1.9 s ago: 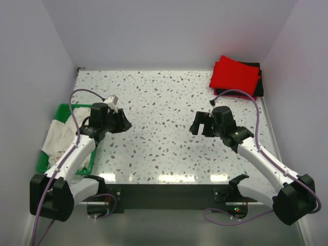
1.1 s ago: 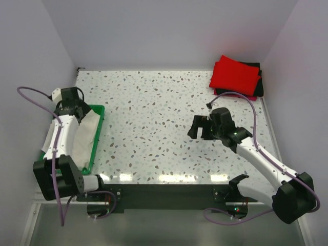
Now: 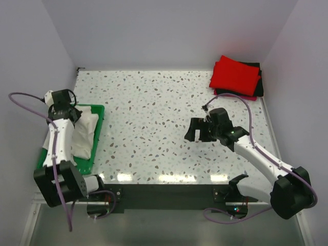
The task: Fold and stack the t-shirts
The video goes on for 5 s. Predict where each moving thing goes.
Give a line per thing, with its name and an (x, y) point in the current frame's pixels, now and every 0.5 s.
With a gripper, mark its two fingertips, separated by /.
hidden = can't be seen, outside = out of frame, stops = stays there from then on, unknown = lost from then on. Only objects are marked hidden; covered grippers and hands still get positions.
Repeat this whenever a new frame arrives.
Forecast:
white t-shirt with red print: (71, 134) (92, 75) (147, 99) (163, 132) (163, 132) (162, 132) (159, 134) (156, 136) stops
robot's left gripper: (75, 117)/(75, 117) (85, 62)/(85, 61) (148, 86)/(150, 86) (144, 135)/(151, 134) (139, 144)/(146, 142) (141, 143)/(148, 142) (137, 135)/(144, 133) (150, 146)/(157, 146) (156, 156)/(166, 160) (159, 163)/(166, 167) (152, 156)/(152, 156)
robot's right gripper: (185, 137)/(200, 137) (183, 127)/(197, 127) (186, 122)/(201, 122) (186, 131)/(201, 132) (187, 142)/(200, 143) (181, 152)/(182, 152) (142, 169)/(150, 161) (179, 129)/(192, 128) (186, 131)/(199, 131) stops

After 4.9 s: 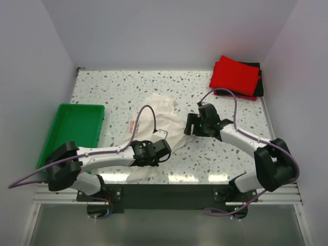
white t-shirt with red print: (155, 136) (154, 136) (154, 136) (154, 136) (171, 98) (176, 79) (149, 115) (138, 125) (138, 125) (154, 114) (163, 101)
robot's left gripper: (154, 159)/(154, 159) (144, 145)/(144, 145) (148, 152)/(159, 155) (155, 157)/(157, 158) (168, 99)/(168, 99) (142, 45)/(142, 45) (129, 78)/(129, 78) (124, 92)/(124, 92) (115, 91)/(115, 91) (112, 90)/(112, 90) (108, 83)/(108, 83)
robot's right gripper: (185, 132)/(197, 133) (182, 132)/(188, 134) (184, 130)/(186, 130) (185, 129)/(186, 130) (196, 94)/(197, 94) (209, 51)/(219, 52) (199, 120)/(212, 121) (159, 144)/(170, 143) (160, 147)/(160, 147) (200, 89)/(200, 89) (219, 66)/(219, 66)

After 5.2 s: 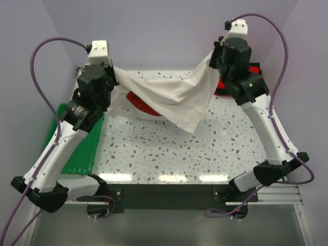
white t-shirt with red print: (164, 97) (155, 73) (166, 88) (178, 104) (186, 114) (185, 114) (182, 113) (174, 111) (166, 109) (160, 95) (159, 71)
robot's left gripper: (108, 66)/(108, 66) (85, 46)/(85, 46) (130, 128)/(137, 128) (128, 139)/(138, 136) (129, 149)/(140, 145) (135, 144)/(135, 144) (122, 139)/(122, 139) (116, 125)/(116, 125) (96, 90)/(96, 90) (76, 66)/(76, 66) (113, 19)/(113, 19)
robot's right gripper: (215, 51)/(215, 51) (231, 40)/(231, 40) (218, 86)/(230, 91) (214, 132)/(226, 139) (221, 138)/(231, 147) (227, 142)/(236, 152) (229, 145)/(230, 146) (231, 130)/(231, 130) (241, 101)/(241, 101) (256, 77)/(256, 77) (228, 48)/(228, 48)

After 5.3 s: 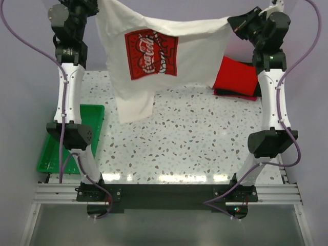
white t-shirt with red print: (159, 57) (160, 71) (161, 96) (161, 115) (163, 115) (162, 111) (161, 107) (161, 105) stops
robot's left gripper: outside (93, 39)/(93, 39) (111, 119)/(111, 119) (110, 137)/(110, 137) (109, 140)/(109, 140) (112, 122)/(112, 122) (114, 108)/(114, 108) (114, 105)/(114, 105) (115, 99)/(115, 99) (114, 100)/(114, 100) (111, 103)/(116, 97)
robot's right gripper: (230, 19)/(230, 19) (229, 62)/(229, 62) (217, 130)/(217, 130) (226, 141)/(226, 141) (226, 143)/(226, 143) (221, 124)/(221, 124) (218, 114)/(218, 114) (221, 111)/(221, 111) (219, 112)/(219, 112) (218, 108)/(218, 108) (216, 103)/(220, 109)

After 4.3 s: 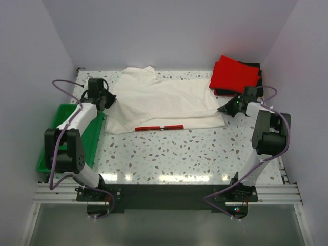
white t-shirt with red print: (162, 103) (162, 103) (162, 103) (162, 103) (162, 103) (162, 103) (163, 104) (164, 106) (166, 114) (167, 123) (168, 126)
robot's left gripper: (115, 99)/(115, 99) (113, 100)/(113, 100) (106, 111)/(114, 102) (110, 129)/(115, 122) (106, 134)/(112, 127) (107, 134)/(110, 130) (110, 132)/(110, 132) (108, 124)/(108, 124) (107, 138)/(107, 138) (105, 152)/(111, 142) (105, 140)/(112, 133)
robot's right gripper: (219, 109)/(219, 110) (218, 106)/(218, 107) (218, 98)/(225, 106) (217, 115)/(224, 123) (215, 118)/(223, 126) (216, 120)/(222, 126) (219, 121)/(219, 121) (227, 119)/(227, 119) (232, 138)/(232, 138) (231, 144)/(236, 150) (223, 132)/(231, 138)

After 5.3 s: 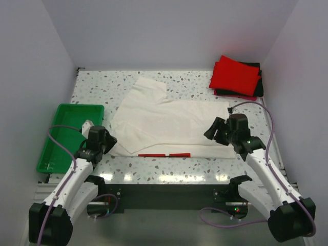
robot's left gripper: (110, 144)/(115, 139) (113, 149)/(114, 147) (116, 142)/(120, 138) (124, 148)/(129, 144) (125, 149)/(129, 145) (128, 145)/(128, 145) (134, 130)/(134, 130) (138, 118)/(138, 118) (138, 116)/(138, 116) (138, 116)/(138, 116) (139, 114)/(139, 114)
robot's right gripper: (205, 134)/(214, 137) (204, 135)/(213, 138) (206, 139)/(214, 142) (206, 140)/(214, 143) (206, 140)/(215, 143) (207, 140)/(215, 143) (207, 141)/(215, 144) (207, 140)/(216, 143) (207, 142)/(215, 144) (208, 142)/(215, 144) (210, 144)/(214, 145)

